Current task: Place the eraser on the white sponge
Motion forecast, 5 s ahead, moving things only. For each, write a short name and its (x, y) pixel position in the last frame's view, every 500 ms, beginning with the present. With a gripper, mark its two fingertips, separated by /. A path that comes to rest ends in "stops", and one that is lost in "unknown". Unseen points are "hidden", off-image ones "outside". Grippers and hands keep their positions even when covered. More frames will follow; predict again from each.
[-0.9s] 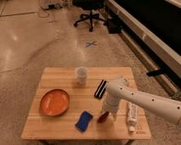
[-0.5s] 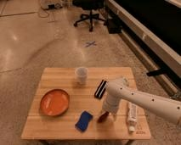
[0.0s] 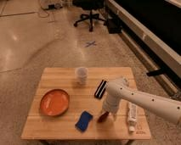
black eraser with white stripes: (101, 89) (101, 89) (101, 89) (101, 89) (101, 89) (101, 89) (101, 89) (101, 90) (100, 91) (97, 95) (97, 101)
robot's right gripper: (112, 119)/(97, 115) (112, 119)/(97, 115) (112, 119)/(97, 115) (113, 111)/(98, 107) (116, 99)/(101, 95) (115, 89)/(101, 84) (112, 85)/(99, 81) (108, 86)/(96, 82) (104, 87)/(96, 85) (97, 89)/(96, 89) (96, 95)/(95, 95)

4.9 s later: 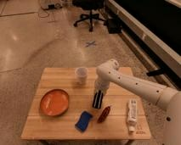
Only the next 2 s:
black eraser with white stripes: (98, 99) (92, 107) (87, 113) (86, 116) (85, 118)
robot's right gripper: (97, 94)/(96, 93) (92, 101)/(91, 101) (85, 106)/(82, 106) (90, 108)/(76, 110) (92, 109)/(73, 112)

